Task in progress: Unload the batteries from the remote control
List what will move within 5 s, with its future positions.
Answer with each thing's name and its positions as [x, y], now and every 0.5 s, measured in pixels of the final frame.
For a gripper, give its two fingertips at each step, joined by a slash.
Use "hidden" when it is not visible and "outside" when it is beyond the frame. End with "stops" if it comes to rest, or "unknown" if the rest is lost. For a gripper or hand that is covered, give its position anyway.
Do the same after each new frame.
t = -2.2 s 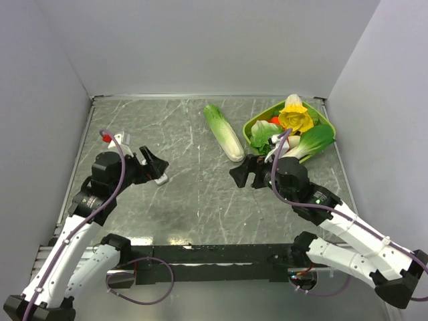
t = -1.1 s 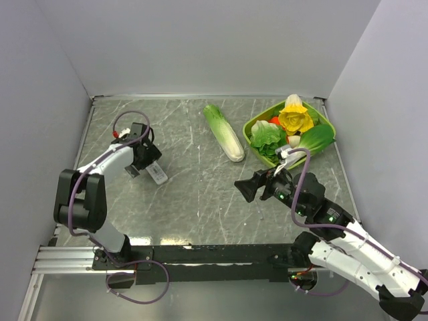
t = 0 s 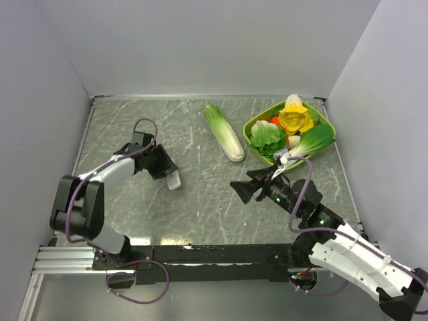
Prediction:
white remote control: [171, 174] [196, 176] [198, 176] [200, 177] [201, 176] [201, 176] [201, 178] [204, 180] [210, 179] [219, 180] [221, 187]
robot's left gripper: [168, 174]/[177, 168] [198, 173]/[201, 171] [201, 172]/[202, 172] [203, 173]/[204, 173] [205, 173]/[205, 173] [205, 173]/[205, 173] [206, 174]/[205, 174] [206, 175]/[205, 175] [199, 173]/[205, 172] [200, 189]/[208, 191] [205, 194]/[211, 196]
robot's right gripper: [230, 182]/[246, 172] [213, 167]/[226, 163] [204, 164]/[213, 160] [200, 164]/[209, 161] [201, 163]/[208, 161] [200, 162]/[207, 160] [199, 162]/[207, 161] [201, 161]/[205, 161] [211, 163]/[219, 165] [224, 167]/[234, 174] [223, 175]/[233, 182]

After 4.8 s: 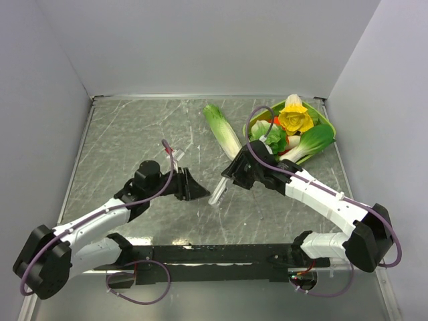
white remote control: [221, 187] [220, 187] [220, 188] [220, 189] [219, 189] [218, 189] [219, 193] [212, 193] [205, 201] [204, 202] [202, 203]
small white battery cover: [220, 192] [220, 192] [220, 193] [219, 193] [218, 193] [217, 193] [218, 197] [212, 196] [204, 204] [203, 205] [201, 206]
robot's left gripper: [203, 191]/[210, 192] [210, 200]/[215, 202] [212, 201]/[215, 202] [211, 200]/[215, 201] [209, 199]/[213, 201] [209, 199]/[211, 199] [210, 202]/[211, 202] [205, 199]/[205, 199] [196, 206]/[196, 206] stops
robot's right gripper: [223, 174]/[233, 181] [223, 174]/[232, 182] [223, 174]/[232, 182] [222, 174]/[231, 182] [221, 174]/[230, 182] [221, 174]/[230, 182] [221, 180]/[233, 188] [227, 192]/[241, 188] [208, 202]/[217, 192] [201, 206]/[210, 196] [197, 208]/[205, 200]

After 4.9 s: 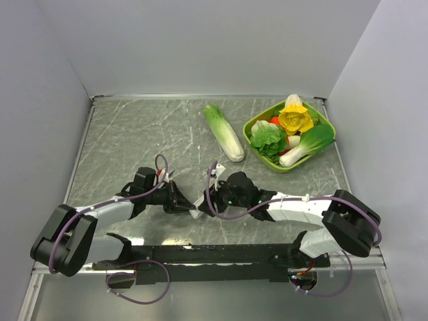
white remote control: [202, 203] [201, 203] [201, 203] [201, 203] [200, 203] [199, 203] [199, 203] [198, 202] [197, 200] [192, 197] [193, 199]
robot's right gripper: [198, 208]/[206, 199] [195, 209]/[202, 201] [195, 209]/[202, 201] [196, 210]/[203, 203] [195, 210]/[202, 203] [194, 209]/[200, 203] [195, 208]/[200, 203] [195, 206]/[200, 202] [196, 205]/[201, 200] [201, 201]/[205, 198] [218, 197]/[223, 194]

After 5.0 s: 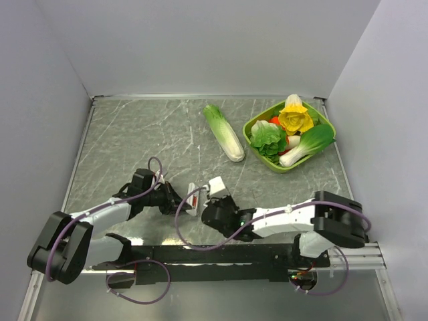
white remote control: [193, 199] [191, 198] [188, 192] [185, 195] stops
thin clear-handled screwdriver: [257, 206] hidden hidden hidden hidden hidden hidden hidden [212, 193] [208, 197] [208, 190]
robot's left gripper: [190, 208]/[190, 208] [188, 207]/[188, 206] [186, 202]/[187, 201] [177, 209]/[187, 201] [167, 191]/[183, 180] [168, 182]/[183, 173] [177, 189]/[190, 181] [190, 189]/[200, 183] [203, 191]/[211, 186] [208, 189]/[208, 189] [205, 179]/[206, 179]
robot's right gripper: [220, 196]/[225, 193] [223, 191]/[236, 188] [244, 198]/[259, 197] [251, 207]/[266, 208] [252, 209]/[262, 210] [258, 210]/[259, 210] [253, 208]/[253, 208] [223, 201]/[223, 201] [211, 199]/[211, 199] [203, 206]/[213, 199] [209, 204]/[214, 198]

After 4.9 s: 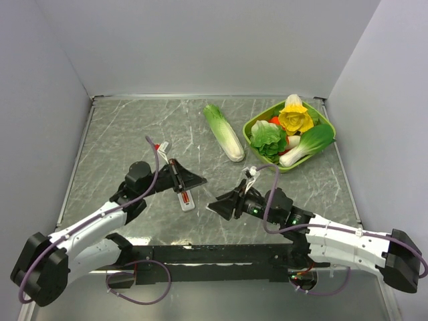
thin clear-handled screwdriver: [208, 191] [207, 189] [208, 184] [210, 177] [203, 183] [201, 188] [199, 190] [196, 185] [196, 182] [206, 175] [200, 182]
robot's left gripper: [206, 179]/[206, 179] [204, 176]/[204, 176] [192, 179]/[198, 170] [185, 173]/[193, 165] [190, 179]/[195, 172] [194, 175]/[194, 175] [192, 181]/[192, 181] [189, 175]/[189, 175] [188, 176]/[188, 174] [177, 171]/[184, 158] [168, 183]/[171, 179]
robot's right gripper: [209, 204]/[215, 198] [208, 199]/[210, 196] [216, 193]/[216, 193] [220, 187]/[221, 186] [211, 191]/[212, 189] [207, 192]/[208, 191] [200, 195]/[210, 184] [195, 188]/[199, 183] [198, 183]/[199, 182] [213, 177]/[215, 175] [206, 184]/[206, 181]

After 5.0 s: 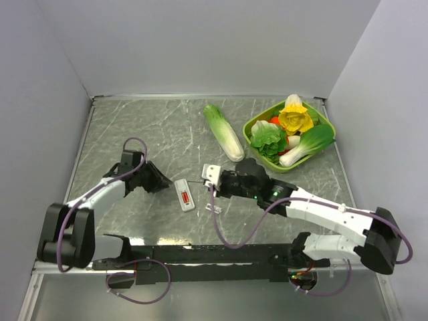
thin clear-handled screwdriver: [200, 182] hidden hidden hidden [196, 191] [193, 192] hidden hidden hidden hidden hidden
robot's left gripper: [168, 185]/[171, 182] [173, 187]/[175, 185] [178, 189]/[181, 187] [177, 189]/[180, 186] [172, 198]/[175, 196] [177, 201]/[181, 199] [173, 193]/[179, 188] [177, 192]/[181, 188] [179, 193]/[183, 190] stops
robot's right gripper: [205, 184]/[205, 182] [204, 197]/[204, 195] [204, 198]/[203, 196] [201, 193]/[201, 190] [200, 192]/[200, 189] [199, 195]/[199, 192] [194, 193]/[194, 190] [193, 195]/[194, 192] [191, 194]/[191, 191] [185, 194]/[185, 192] [187, 193]/[188, 191]

